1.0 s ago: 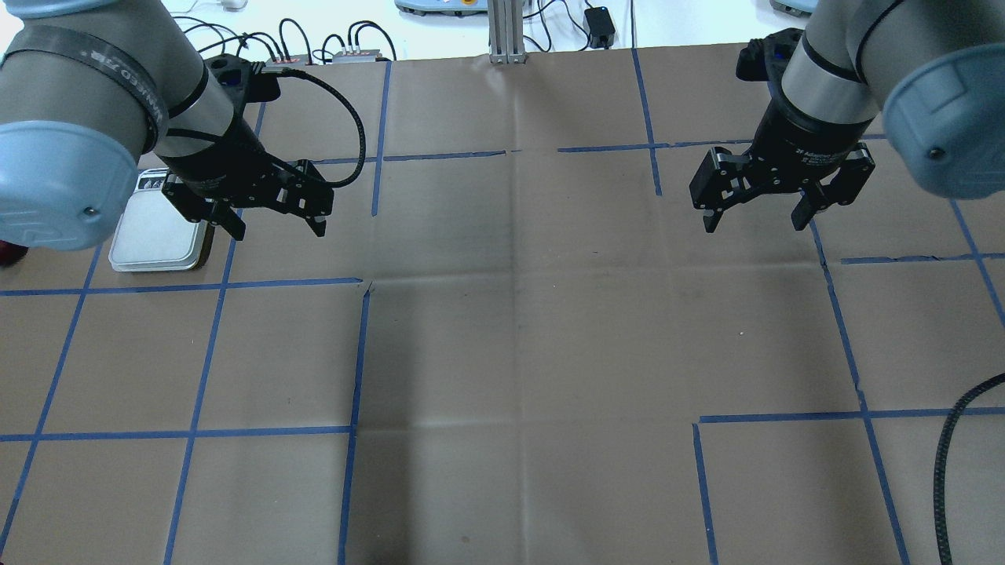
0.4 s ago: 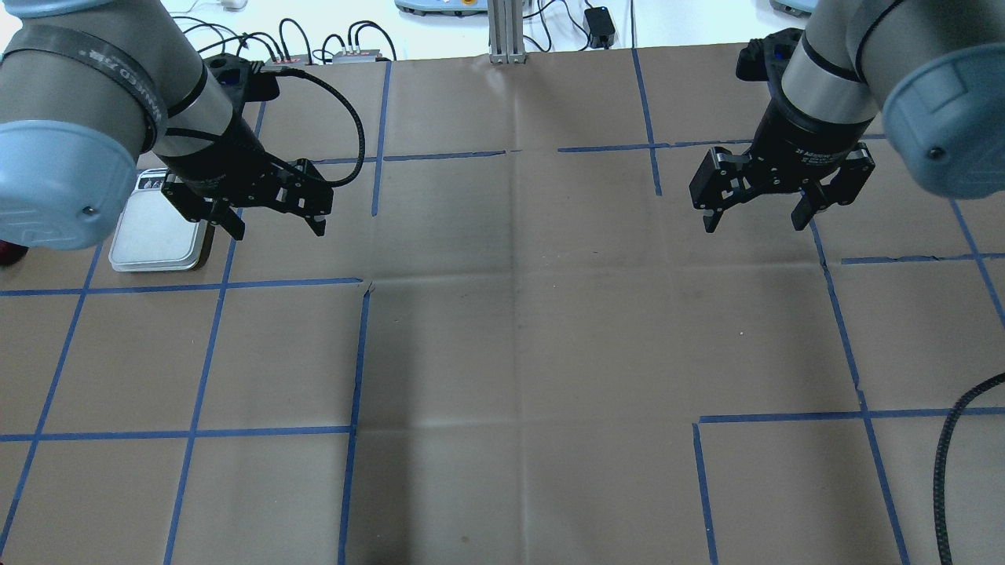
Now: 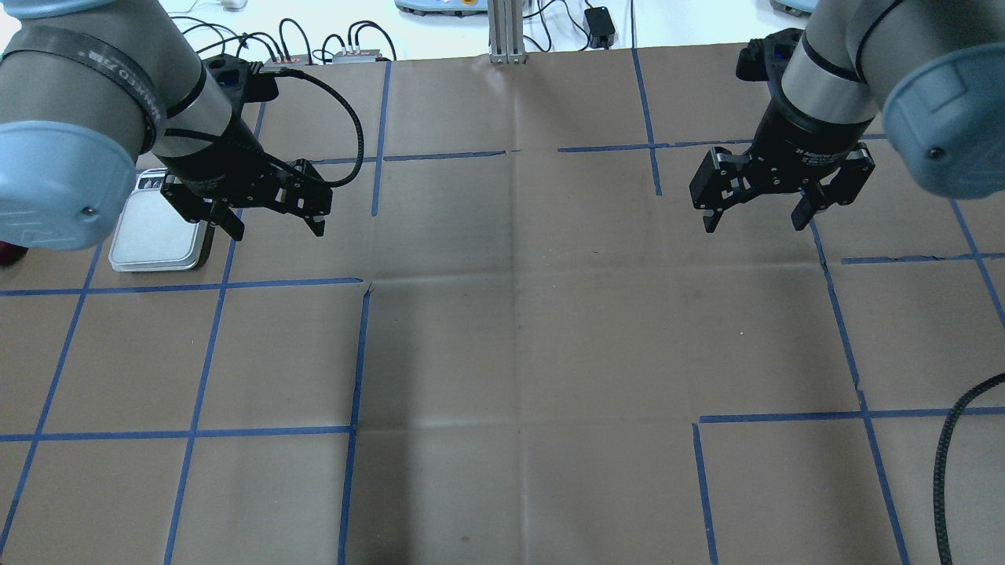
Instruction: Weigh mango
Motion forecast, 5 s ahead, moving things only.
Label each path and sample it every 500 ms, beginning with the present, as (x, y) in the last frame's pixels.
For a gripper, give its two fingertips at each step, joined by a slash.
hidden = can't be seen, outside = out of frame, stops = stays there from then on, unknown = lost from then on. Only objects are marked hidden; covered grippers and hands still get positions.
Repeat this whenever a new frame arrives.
red-yellow mango: (8, 234) (8, 234) (8, 234) (8, 234) (8, 234) (8, 234) (8, 234) (8, 234) (8, 234) (5, 228) (26, 218)
robot's left gripper: (245, 234)/(318, 230) (239, 233)/(312, 228) (198, 230)/(271, 224) (74, 223)/(143, 218) outside/(58, 224) outside/(15, 204) outside/(12, 218) outside/(17, 228) outside/(26, 236) outside/(23, 237) (20, 223)/(56, 218)

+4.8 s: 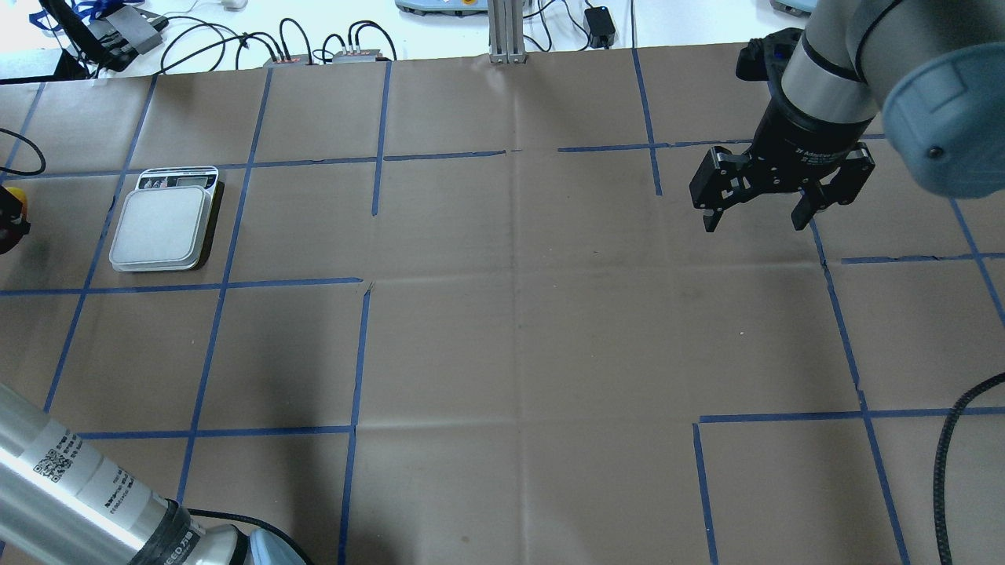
red-yellow mango: (2, 220) (66, 215) (130, 210) (145, 211) stops
robot's left gripper: outside/(28, 224) (81, 221)/(115, 219) (128, 219)/(161, 218) (133, 219)/(166, 218) (132, 219)/(167, 218) (118, 213)/(166, 213) (71, 175)/(131, 173) (155, 143)/(225, 140) (231, 180)/(306, 173) (229, 186)/(304, 179) (224, 199)/(301, 191)

